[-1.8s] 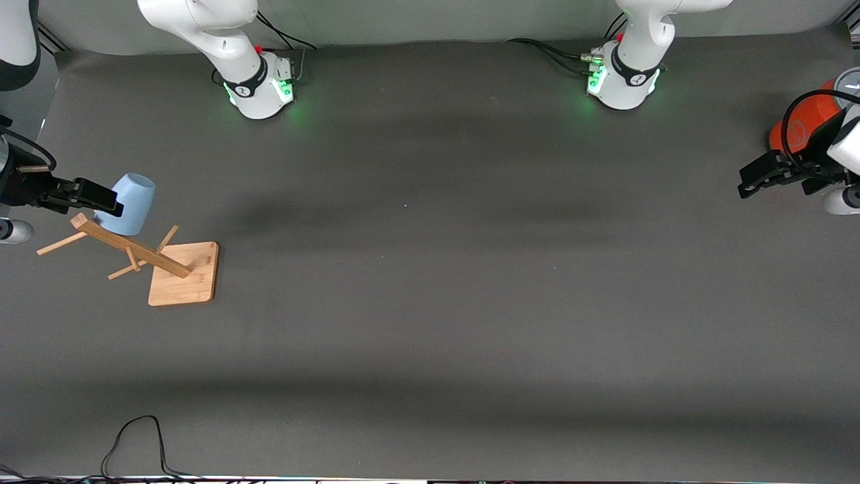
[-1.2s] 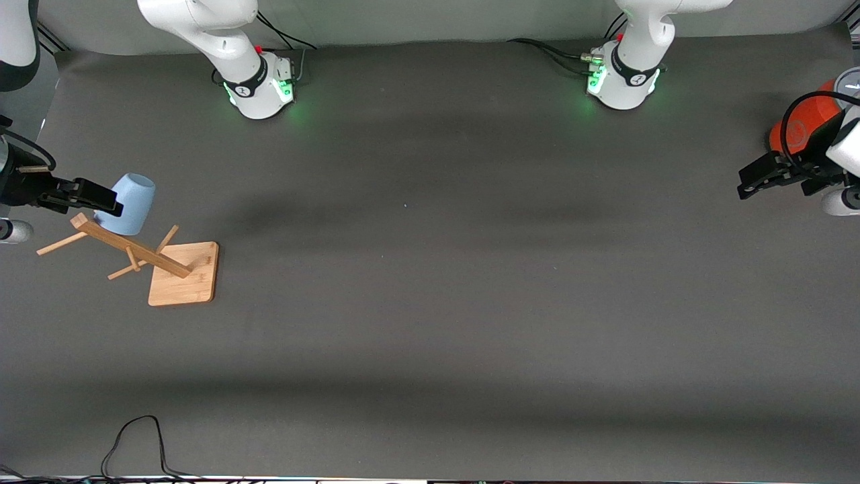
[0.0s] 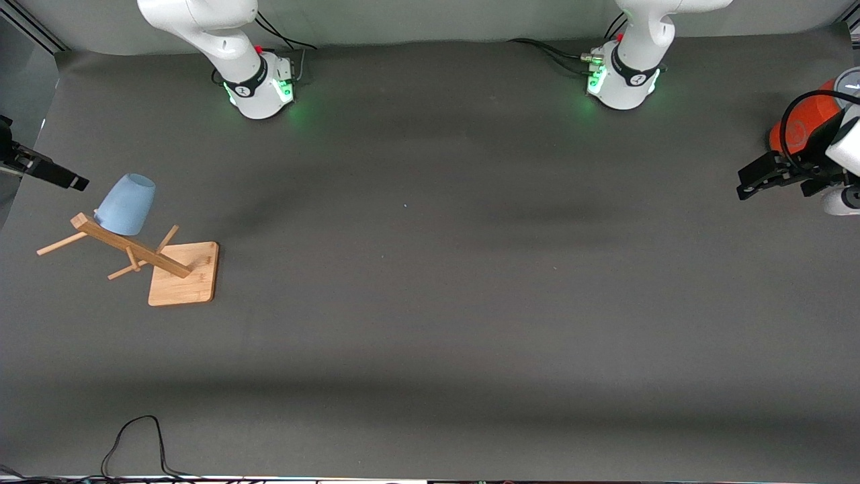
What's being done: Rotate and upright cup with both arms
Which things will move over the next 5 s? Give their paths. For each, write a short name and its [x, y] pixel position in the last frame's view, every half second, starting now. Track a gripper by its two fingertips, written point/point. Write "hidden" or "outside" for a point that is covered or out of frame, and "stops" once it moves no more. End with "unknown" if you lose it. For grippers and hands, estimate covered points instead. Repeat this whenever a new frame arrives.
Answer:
light blue cup: [126, 203] [126, 203] [126, 203] [127, 202] [127, 201] [130, 194] [154, 164] [253, 164] [352, 164] [417, 178] [440, 193]
robot's left gripper: [742, 195]/[802, 191] [742, 195]/[802, 191] [742, 195]/[802, 191] [743, 195]/[803, 191] [743, 195]/[803, 192] [743, 195]/[803, 192] [743, 196]/[803, 192] [743, 196]/[803, 192] [745, 199]/[804, 195] [755, 208]/[811, 202] [756, 216]/[811, 209]
robot's right gripper: [47, 165]/[84, 186] [69, 168]/[96, 198] [100, 189]/[123, 218] [116, 197]/[138, 225] [124, 201]/[142, 224] [120, 191]/[138, 214] [146, 156]/[163, 182] [242, 130]/[254, 160] [350, 142]/[355, 174] [415, 168]/[416, 197] [437, 187]/[435, 214]

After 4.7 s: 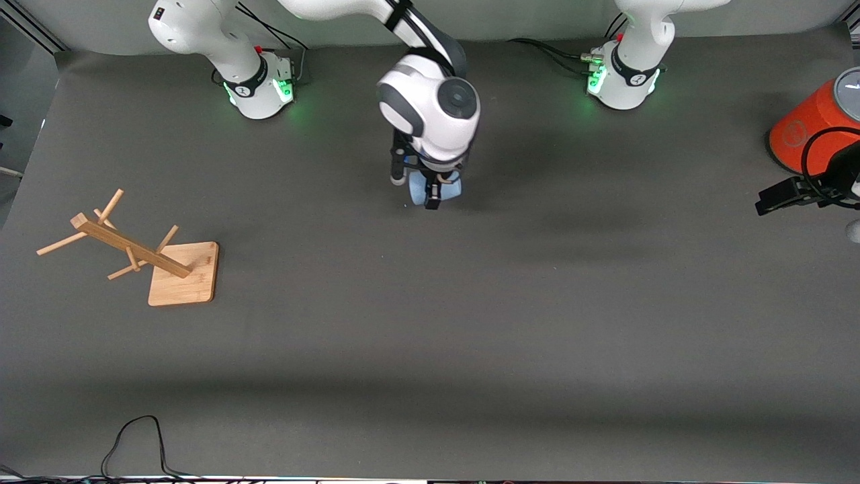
light blue cup: [435, 187] [441, 196] [444, 204] [446, 211] [446, 211] [446, 211] [446, 207] [447, 202] [448, 201] [450, 199] [435, 200]
robot's left gripper: [761, 210]/[817, 202] [753, 219]/[807, 212] [741, 221]/[795, 216] [721, 221]/[774, 218] [683, 219]/[735, 218] [607, 206]/[657, 202] [492, 183]/[538, 176] [426, 187]/[462, 178] [422, 192]/[452, 185] [437, 196]/[450, 193] [446, 197]/[448, 196]
robot's right gripper: [429, 175]/[428, 204] [438, 194]/[436, 220] [440, 201]/[437, 227] [441, 201]/[438, 232] [434, 177]/[432, 211] [368, 145]/[379, 187] [255, 154]/[280, 197] [159, 166]/[194, 204] [93, 179]/[133, 205] [66, 197]/[111, 208] [55, 221]/[105, 221]

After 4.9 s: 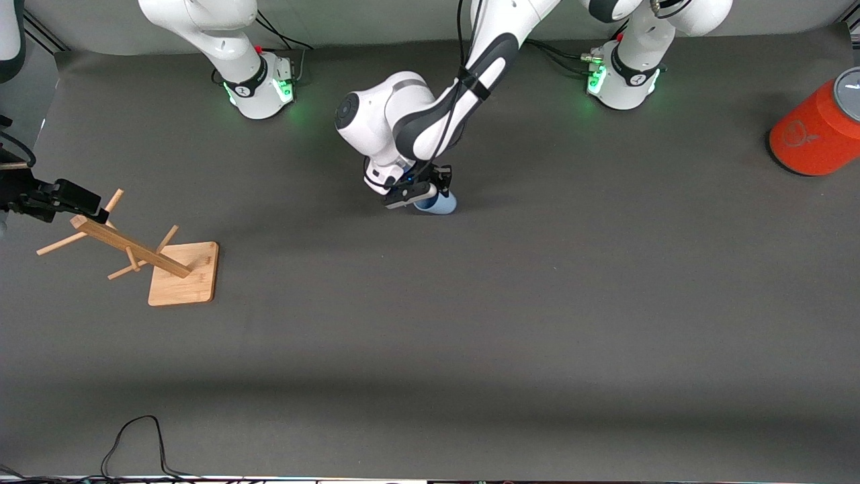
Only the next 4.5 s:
light blue cup: [435, 200] hidden [508, 229] [488, 214] [458, 205] stops
robot's left gripper: [444, 195]/[447, 194] [464, 207]/[467, 206] [519, 224]/[522, 222] [496, 208]/[498, 207] [468, 198]/[469, 197] [462, 207]/[471, 200] [468, 207]/[498, 189] [512, 198]/[552, 186] [662, 188]/[712, 180] [700, 181]/[753, 173]
robot's right gripper: [55, 218]/[105, 219] [53, 226]/[105, 222] [61, 225]/[114, 219] [61, 225]/[113, 219] [61, 224]/[114, 219] [64, 222]/[117, 216] [62, 221]/[115, 217] [62, 221]/[115, 218] [62, 221]/[115, 218] [68, 213]/[120, 210]

